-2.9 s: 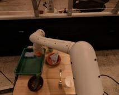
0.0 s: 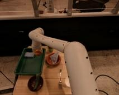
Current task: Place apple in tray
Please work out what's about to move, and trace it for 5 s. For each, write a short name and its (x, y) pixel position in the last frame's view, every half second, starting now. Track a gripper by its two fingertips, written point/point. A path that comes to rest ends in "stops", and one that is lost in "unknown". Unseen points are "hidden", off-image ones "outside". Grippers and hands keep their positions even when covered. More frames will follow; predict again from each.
red apple: (38, 52) (38, 53) (38, 53) (38, 53) (38, 53) (38, 53) (38, 53) (37, 53) (40, 55) (40, 53) (40, 53)
robot's right gripper: (37, 54)/(36, 54) (37, 54)/(36, 54) (37, 54)/(36, 54) (38, 55)/(36, 55) (38, 55)/(36, 55) (38, 55)/(36, 55) (40, 55)/(34, 55) (43, 54)/(31, 55) stops

